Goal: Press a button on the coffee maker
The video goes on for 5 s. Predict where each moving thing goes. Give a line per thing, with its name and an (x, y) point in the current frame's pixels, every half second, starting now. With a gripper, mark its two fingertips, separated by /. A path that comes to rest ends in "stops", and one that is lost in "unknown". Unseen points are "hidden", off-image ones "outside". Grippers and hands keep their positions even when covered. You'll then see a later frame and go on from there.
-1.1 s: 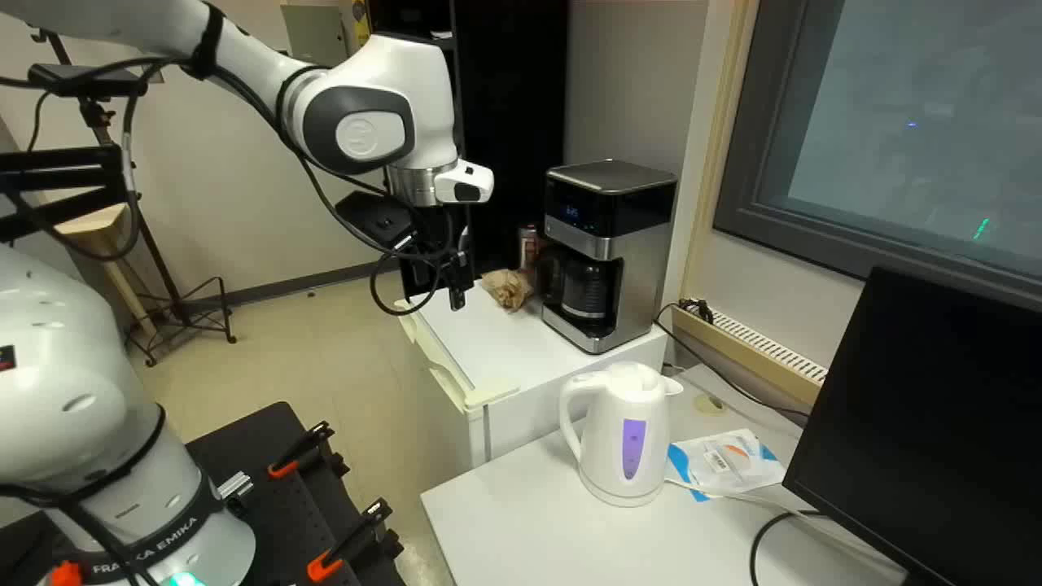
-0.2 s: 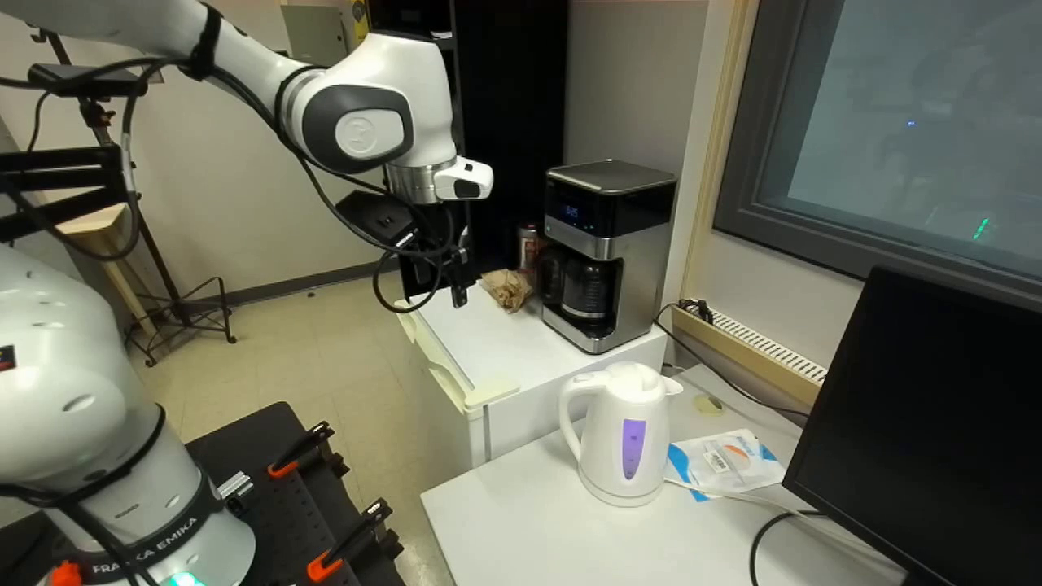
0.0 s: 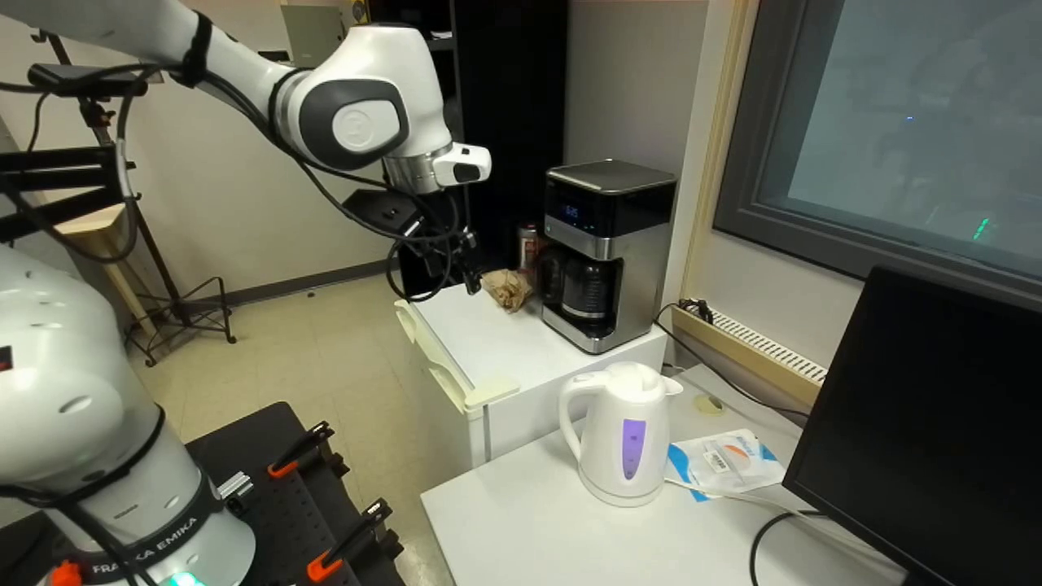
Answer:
gripper: (475, 293)/(439, 277) (506, 254)/(471, 255) (523, 244)/(510, 249) (531, 232)/(530, 232) (547, 224)/(546, 224) (564, 228)/(564, 228) (576, 239)/(575, 240) (585, 245)/(584, 245) stops

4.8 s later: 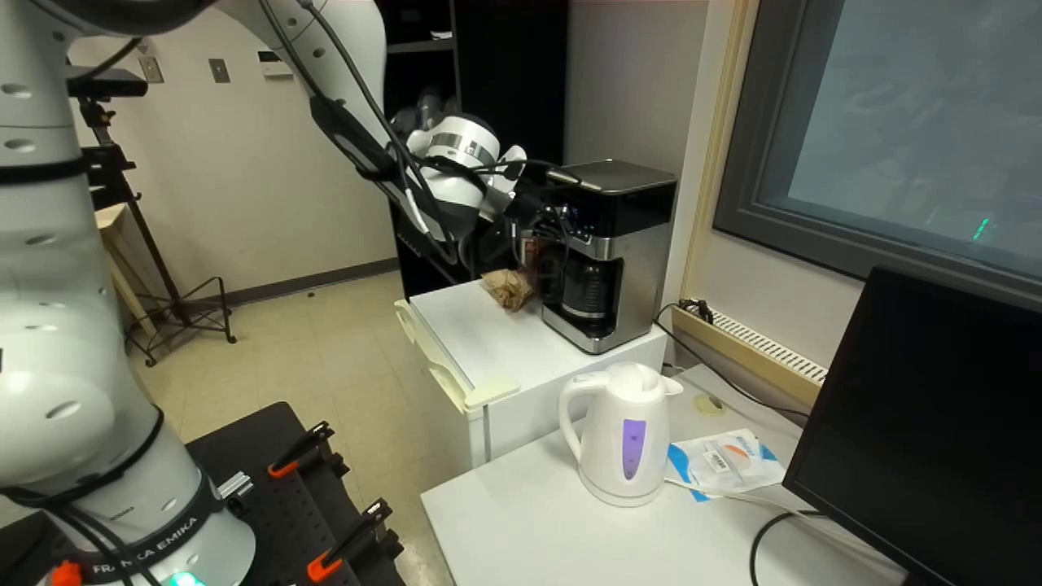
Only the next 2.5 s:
gripper: (588, 239)/(587, 240) (588, 239)/(587, 239) (588, 239)/(587, 239) (586, 237)/(585, 237) (563, 236)/(562, 236) (535, 242)/(534, 242)

